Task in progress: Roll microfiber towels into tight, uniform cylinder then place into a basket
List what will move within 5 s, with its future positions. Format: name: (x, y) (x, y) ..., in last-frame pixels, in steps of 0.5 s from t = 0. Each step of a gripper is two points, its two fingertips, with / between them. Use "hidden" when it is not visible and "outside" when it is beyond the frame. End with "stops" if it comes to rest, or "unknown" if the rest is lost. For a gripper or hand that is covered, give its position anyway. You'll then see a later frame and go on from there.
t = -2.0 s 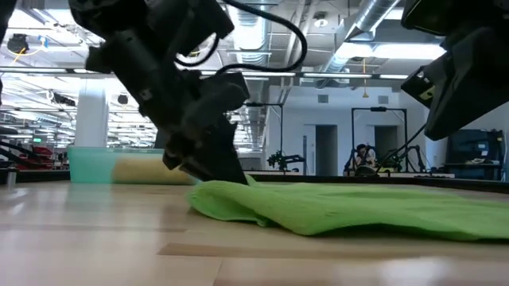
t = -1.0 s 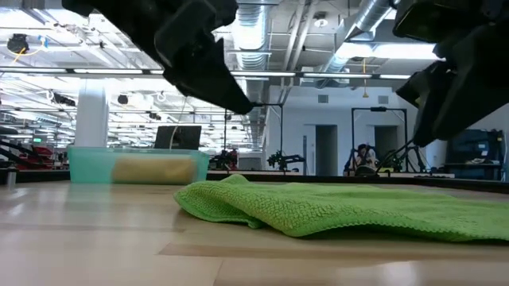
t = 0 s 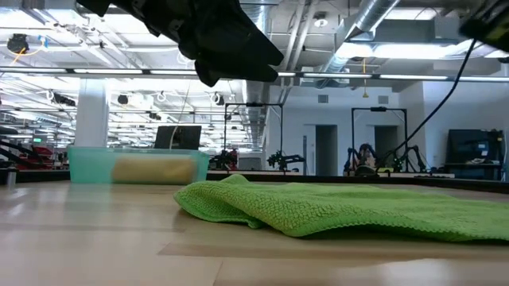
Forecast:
green microfiber towel: (355, 208) (355, 208) (355, 208) (353, 208) (336, 205) (331, 201) (331, 195) (328, 187) (331, 176) (331, 166) (333, 157)
robot's left gripper: (280, 75)/(285, 60) (279, 76)/(284, 61) (278, 78)/(282, 65) (273, 85)/(277, 73) (242, 109)/(240, 100) (266, 82)/(267, 66) (309, 93)/(316, 79) (359, 101)/(381, 91) (350, 115)/(371, 105) (345, 122)/(366, 113) (313, 156)/(331, 154)
robot's right gripper: outside outside outside outside outside (434, 171)/(432, 171) (407, 129)/(406, 129) (381, 123)/(381, 123) (375, 93)/(375, 94) (385, 78)/(385, 78) (388, 59)/(388, 59)

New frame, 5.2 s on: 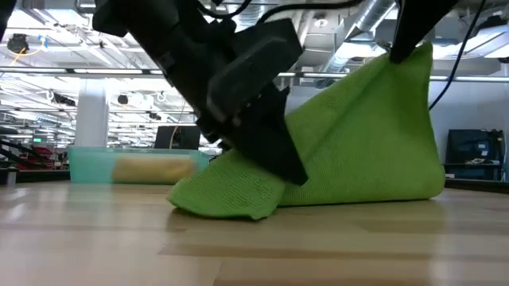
green microfiber towel: (334, 153) (334, 152) (334, 152) (335, 152) (336, 151) (344, 148) (349, 131) (339, 106) (339, 112) (344, 141) (351, 143)
robot's left gripper: (294, 172)/(309, 174) (267, 159)/(273, 160) (244, 114)/(237, 116) (261, 178)/(254, 194) (257, 206)/(253, 221) (267, 211)/(267, 212) (238, 99)/(238, 99) (188, 33)/(188, 33) outside (135, 59)/(135, 59) (220, 48)/(220, 48)
robot's right gripper: (395, 62)/(395, 62) (399, 63)/(399, 63) (399, 63)/(399, 63) (397, 64)/(397, 64) (396, 65)/(396, 65) (409, 65)/(409, 65) (484, 46)/(483, 46) outside outside outside outside

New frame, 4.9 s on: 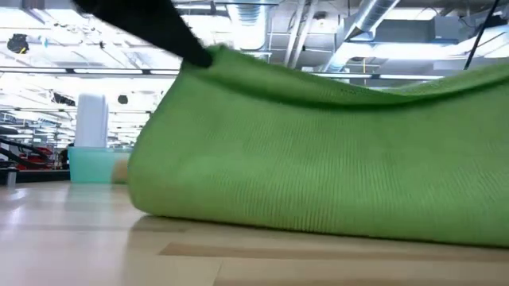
green microfiber towel: (350, 153) (356, 107) (323, 87) (294, 80) (302, 84) (307, 83) (304, 96) (316, 105) (321, 113) (319, 140) (315, 164)
robot's left gripper: (212, 63)/(212, 63) outside outside outside (226, 6)/(226, 6) (235, 12)/(235, 12) (216, 39)/(216, 39) (201, 38)/(201, 38) (181, 54)/(181, 54) (163, 75)/(163, 75) (205, 106)/(205, 106)
robot's right gripper: outside outside outside outside outside outside outside outside outside (478, 62)/(477, 62) (426, 115)/(426, 115)

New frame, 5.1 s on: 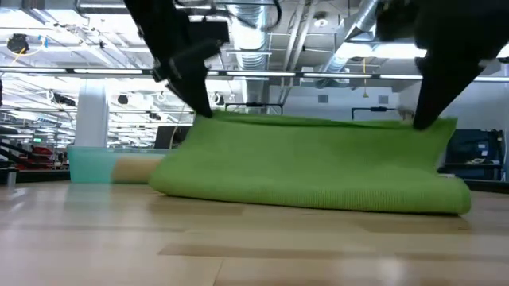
green microfiber towel: (314, 168) (313, 179) (311, 182) (307, 181) (303, 181) (301, 182) (299, 184) (297, 184) (302, 186) (313, 191) (320, 192)
robot's left gripper: (208, 116)/(208, 116) (217, 139)/(217, 139) (219, 147)/(219, 147) (218, 146)/(219, 147) (214, 138)/(218, 141) (217, 135)/(221, 138) (214, 135)/(221, 140) (212, 136)/(222, 142) (210, 136)/(219, 143) (208, 124)/(217, 130) (233, 141)/(242, 140)
robot's right gripper: (421, 126)/(421, 126) (407, 160)/(407, 160) (400, 162)/(400, 162) (397, 162)/(397, 162) (393, 166)/(393, 165) (390, 168)/(391, 167) (388, 169)/(392, 163) (385, 168)/(391, 160) (369, 198)/(373, 193) (392, 207)/(397, 203) (388, 181)/(390, 176)

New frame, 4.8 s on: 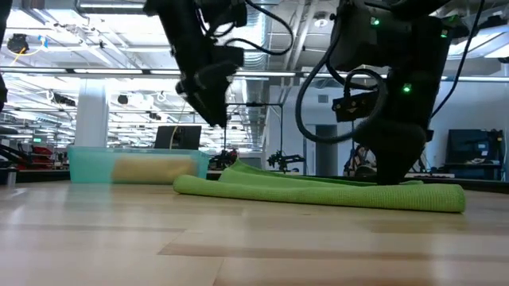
green microfiber towel: (315, 191) (328, 193) (319, 192) (317, 190) (317, 190) (318, 191) (366, 208) (359, 213) (355, 216) (358, 214) (361, 211)
robot's left gripper: (214, 125)/(222, 127) (241, 163)/(251, 161) (241, 190)/(250, 195) (270, 153)/(282, 158) (326, 138)/(349, 136) (329, 188)/(351, 196) (293, 210)/(275, 224) (193, 156)/(153, 160) (283, 122)/(297, 127) (283, 158)/(299, 168) (298, 171)/(319, 180)
robot's right gripper: (390, 204)/(394, 199) (393, 147)/(395, 144) (374, 80)/(376, 81) (385, 72)/(386, 74) (383, 70)/(384, 72) (383, 69)/(384, 72) (382, 68)/(383, 71) (382, 68)/(382, 70) (377, 68)/(378, 71) stops

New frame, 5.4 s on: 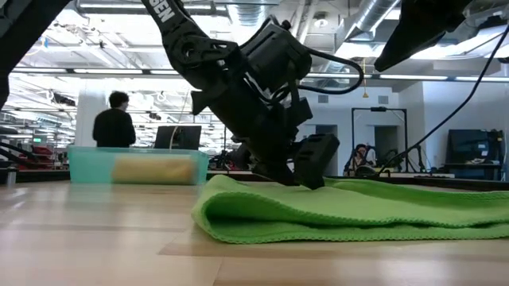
green microfiber towel: (364, 210) (358, 213) (352, 216) stops
robot's left gripper: (296, 189)/(319, 194) (304, 167)/(324, 178) (238, 119)/(252, 134) (230, 148)/(241, 163) (234, 169)/(239, 186) (233, 175)/(235, 190) (236, 171)/(240, 187) (209, 143)/(205, 164) (211, 43)/(205, 51) (217, 66)/(182, 67) (222, 190)/(168, 216)
robot's right gripper: (376, 67)/(377, 70) (376, 67)/(377, 70) (371, 62)/(372, 66) (332, 94)/(336, 96) (312, 142)/(313, 141) (307, 178)/(308, 178) (326, 191)/(326, 190) (332, 142)/(333, 142) (387, 51)/(384, 53) (502, 4)/(485, 11) outside/(457, 85)

